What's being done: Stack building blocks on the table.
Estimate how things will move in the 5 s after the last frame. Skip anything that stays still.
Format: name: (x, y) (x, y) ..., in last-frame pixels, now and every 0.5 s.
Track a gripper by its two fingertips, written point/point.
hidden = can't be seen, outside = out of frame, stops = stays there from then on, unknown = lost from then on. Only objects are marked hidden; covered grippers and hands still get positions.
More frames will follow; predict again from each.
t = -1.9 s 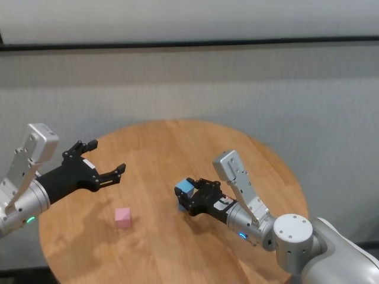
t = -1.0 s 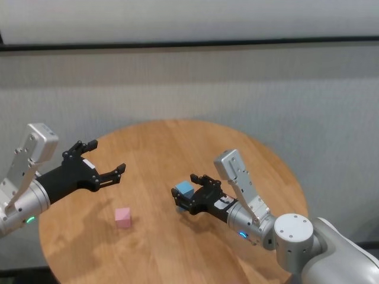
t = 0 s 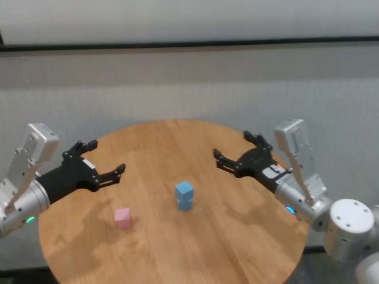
robot's left gripper: (96, 138)/(122, 160) (95, 139)/(122, 161) (84, 143)/(110, 164) (76, 152)/(102, 174) (80, 159)/(103, 182) (80, 157)/(102, 180) (85, 162)/(108, 185) (93, 175)/(116, 198) (99, 185)/(123, 206) (106, 192)/(129, 213) (111, 198)/(134, 218)
robot's right gripper: (212, 157)/(240, 141) (232, 166)/(259, 151) stops

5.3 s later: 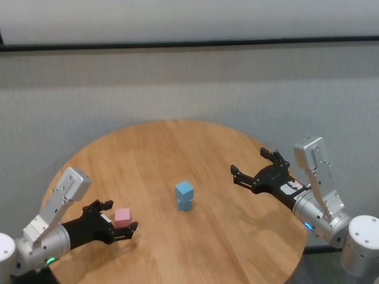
pink cube: (123, 218) (123, 218) (123, 218) (123, 218) (123, 218) (123, 218) (124, 218) (125, 214) (126, 191) (139, 174) (148, 169)
robot's left gripper: (112, 199)/(135, 219) (111, 197)/(134, 216) (112, 199)/(137, 218) (115, 200)/(139, 219) (115, 200)/(139, 218) (115, 201)/(139, 218) (120, 206)/(138, 219) (122, 204)/(136, 214) (126, 179)/(140, 191) (138, 160)/(151, 174) (146, 154)/(159, 168)

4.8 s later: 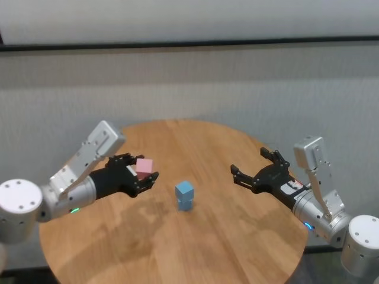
pink cube: (144, 169) (154, 169) (161, 168) (170, 171) (176, 174) (181, 175) (186, 177) stops
robot's left gripper: (143, 155)/(156, 170) (151, 154)/(164, 168) (159, 155)/(172, 169) (168, 160)/(182, 172) (176, 162)/(190, 174) (181, 164)/(195, 176) (184, 166)/(197, 178) (183, 167)/(196, 179) (183, 166)/(196, 178) stops

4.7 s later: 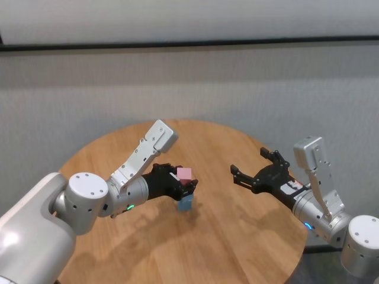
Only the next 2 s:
robot's left gripper: (182, 165)/(195, 177) (181, 162)/(198, 177) (174, 150)/(198, 169) (159, 135)/(184, 155) (152, 131)/(178, 152)

